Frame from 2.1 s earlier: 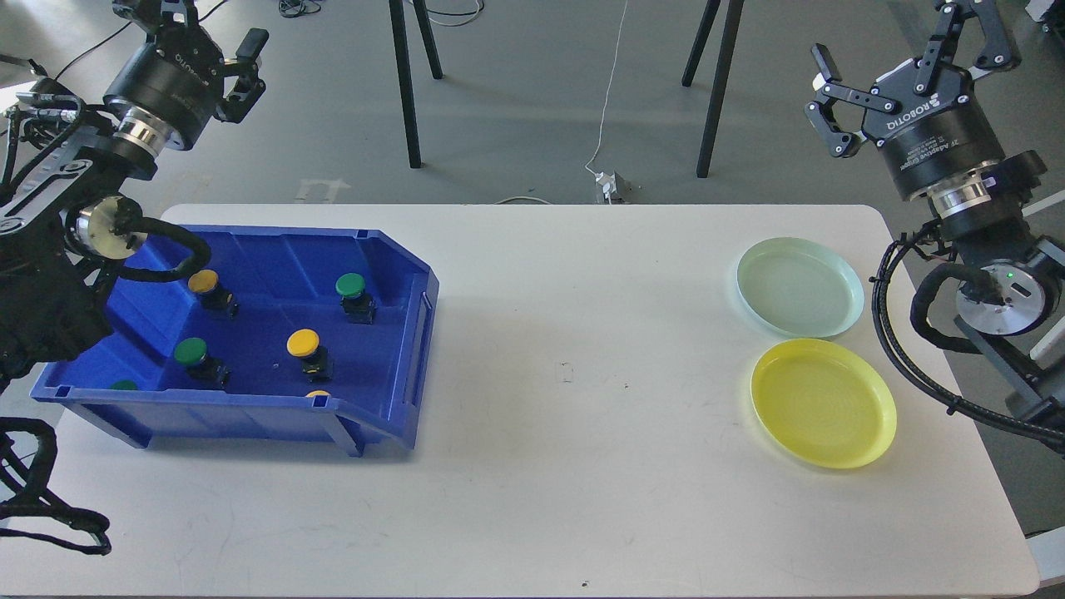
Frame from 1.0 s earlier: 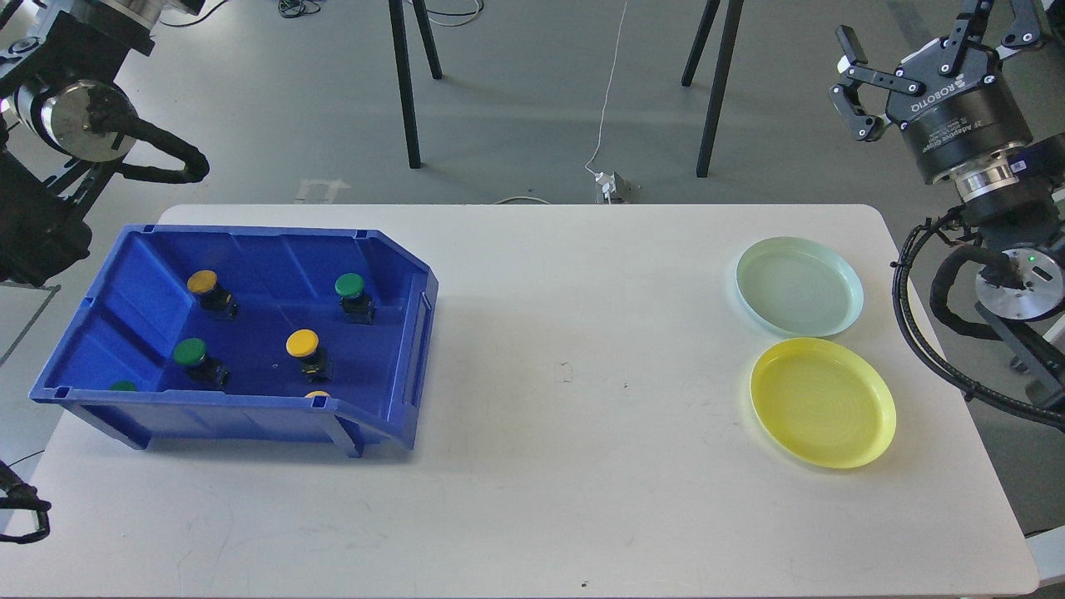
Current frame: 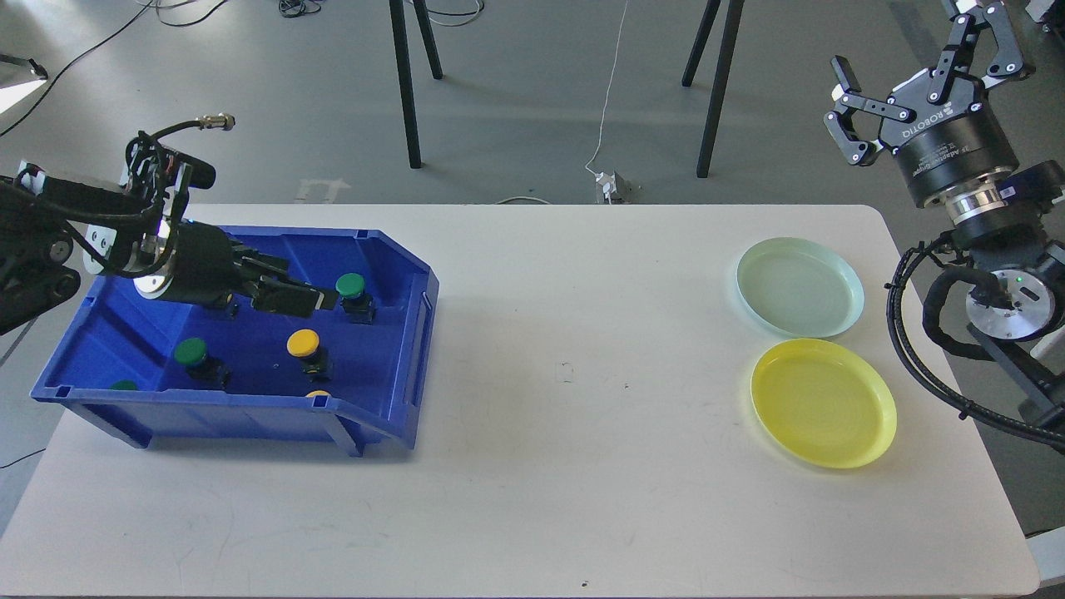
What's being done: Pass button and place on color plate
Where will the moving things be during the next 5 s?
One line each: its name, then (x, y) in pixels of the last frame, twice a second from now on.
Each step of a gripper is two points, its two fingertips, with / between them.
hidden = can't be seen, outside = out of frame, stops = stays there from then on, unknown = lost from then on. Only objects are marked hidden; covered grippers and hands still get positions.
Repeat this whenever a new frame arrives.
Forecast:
yellow push button: (308, 353) (308, 353) (308, 353) (308, 353) (308, 353) (310, 352) (311, 344) (302, 288) (365, 175) (491, 118) (510, 141)
robot's left gripper: (328, 303)/(281, 277) (337, 327)/(289, 307) (332, 345)/(284, 324) (320, 357)/(271, 338) (323, 361)/(280, 346) (322, 357)/(295, 347) (319, 350)/(305, 346) (279, 280)/(265, 276) (231, 135)/(219, 137) (488, 112)/(485, 127) (500, 132)/(497, 147)
robot's right gripper: outside/(839, 47) outside/(845, 58) outside/(845, 62) (943, 4)/(846, 72) (943, 15)/(848, 82) (944, 19)/(849, 85) (943, 25)/(849, 90) (942, 26)/(848, 91) (946, 21)/(851, 86) (849, 85)/(783, 151) (628, 137)/(587, 202)

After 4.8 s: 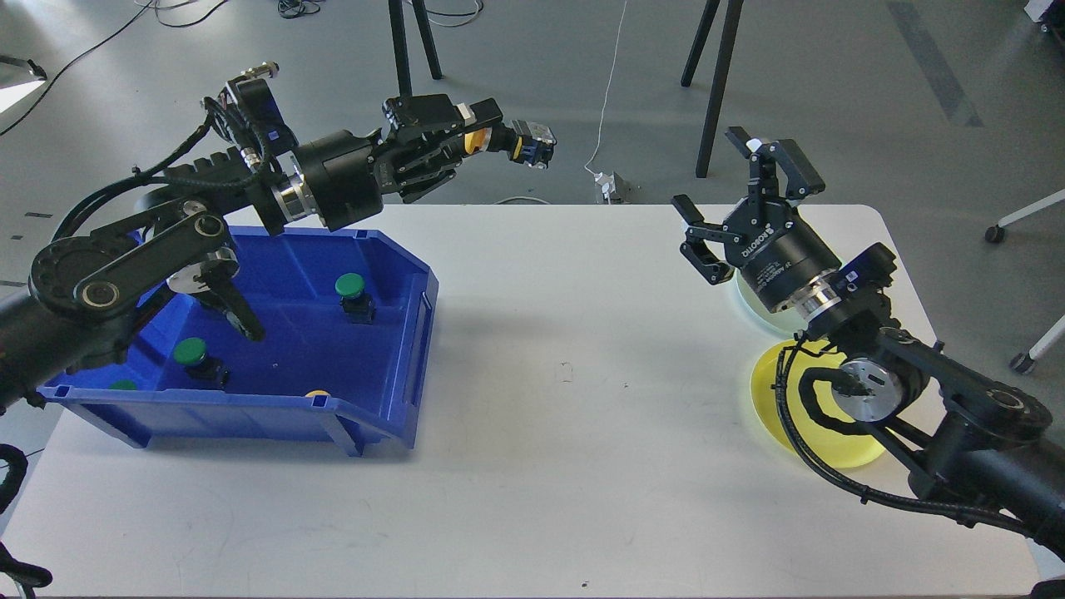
yellow push button: (511, 141) (509, 141) (506, 141) (503, 141) (500, 140) (498, 141) (493, 143) (580, 146) (783, 273) (864, 360) (843, 388)
robot's left gripper: (499, 131)/(496, 146) (497, 131)/(494, 147) (495, 132)/(492, 147) (492, 132)/(489, 147) (489, 131)/(486, 147) (488, 129)/(484, 148) (485, 120)/(478, 165) (480, 110)/(475, 160) stops
robot's right gripper: (706, 128)/(657, 192) (553, 123)/(514, 190) (537, 100)/(498, 167) (527, 91)/(492, 155) (513, 101)/(488, 148) (496, 117)/(489, 131) (489, 126)/(488, 127) (550, 121)/(550, 121) (827, 253)/(827, 253) (890, 356)/(892, 365) (845, 376)/(848, 394)

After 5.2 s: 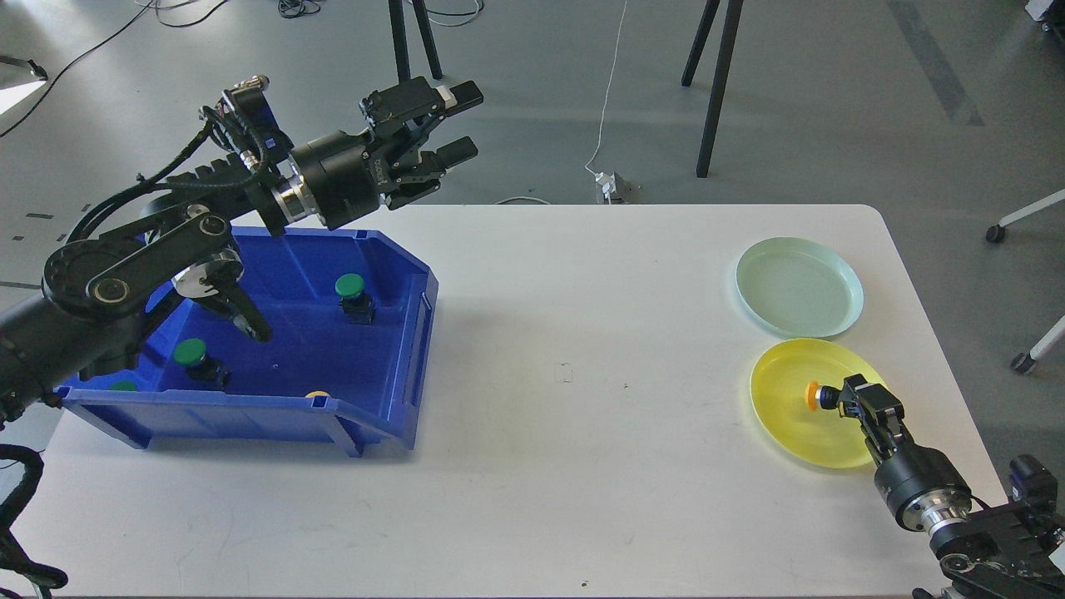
robot's left gripper: (480, 109)/(475, 161) (479, 109)/(474, 161) (451, 85)/(455, 144) (267, 60)/(274, 122) (225, 177)/(171, 176) (193, 331)/(137, 297) (240, 343)/(189, 311) (233, 349)/(180, 321) (212, 374)/(159, 344) (213, 372)/(160, 345) (210, 370)/(167, 348)
robot's right gripper: (847, 373)/(852, 401) (860, 325)/(857, 367) (927, 149)/(884, 200) outside/(878, 63) (932, 17)/(863, 85) (918, 31)/(850, 97) (914, 47)/(849, 113) (911, 62)/(847, 126) (909, 69)/(846, 132) stops

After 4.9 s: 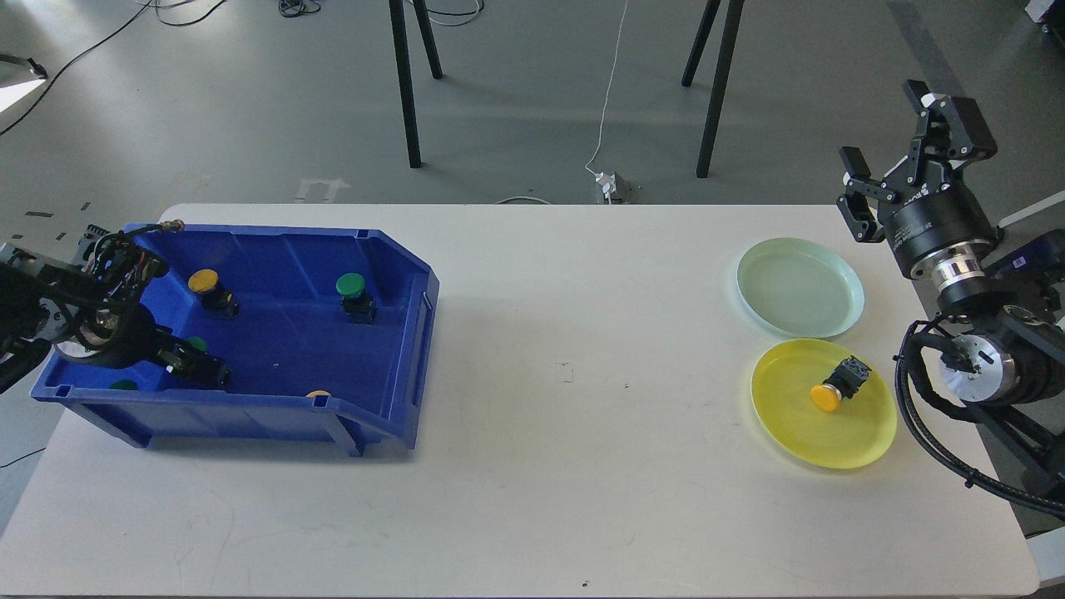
green push button: (203, 363) (203, 363) (208, 363) (233, 319) (261, 140) (410, 44) (481, 146) stops
robot's left gripper: (211, 370)/(165, 347) (203, 370)/(176, 356) (199, 369)/(188, 363) (226, 323)/(216, 317) (244, 132)/(233, 129) (411, 79)/(407, 88) (470, 160)/(465, 169) (469, 161)/(465, 170) (466, 161)/(462, 170) (466, 160)/(461, 170) (462, 149)/(449, 179)
robot's right gripper: (910, 77)/(847, 139) (910, 80)/(848, 142) (910, 85)/(848, 146) (908, 89)/(846, 150) (909, 88)/(847, 149) (848, 85)/(804, 147) (596, 128)/(582, 188) (543, 116)/(523, 181) (501, 104)/(483, 170) (483, 114)/(472, 158) (469, 134)/(469, 136)

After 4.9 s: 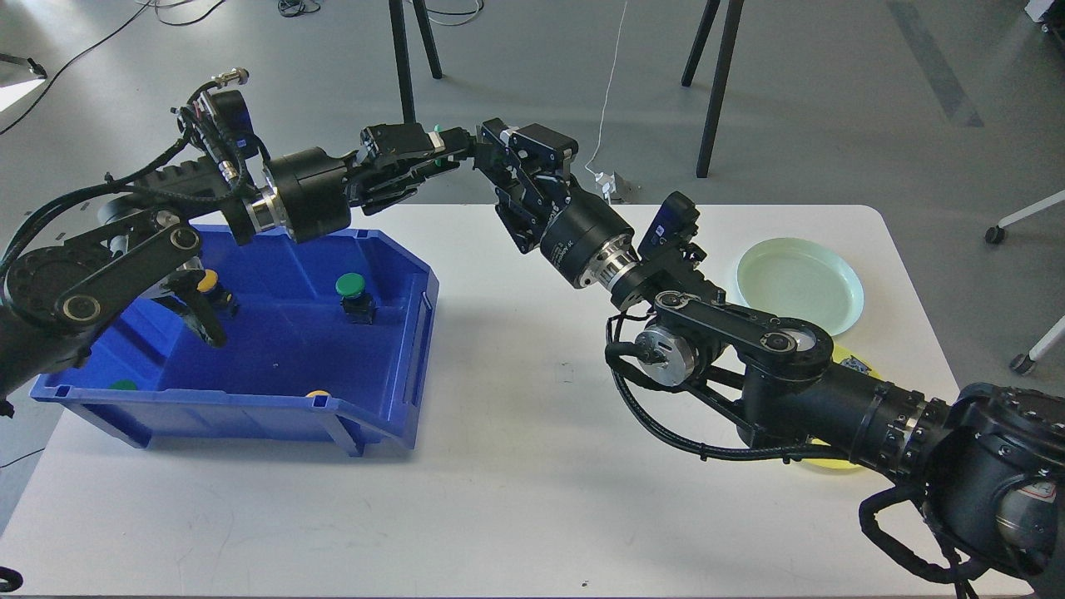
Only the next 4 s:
green push button: (474, 146) (469, 146) (616, 154) (789, 228) (819, 274) (809, 281) (778, 288) stops
robot's left gripper: (463, 155)/(455, 173) (454, 137)/(439, 182) (451, 130)/(439, 179) (448, 135)/(437, 184) (448, 135)/(436, 184) (448, 137)/(436, 186) (447, 137)/(436, 186) (442, 129)/(435, 181) (209, 15)/(255, 88)
robot's right gripper: (472, 136)/(471, 138) (466, 133)/(466, 134) (667, 143)/(667, 144) (860, 233)/(861, 234) (810, 278)/(813, 282) (817, 266)/(827, 287) (825, 264)/(835, 289) (843, 211)/(846, 245) outside/(723, 53)

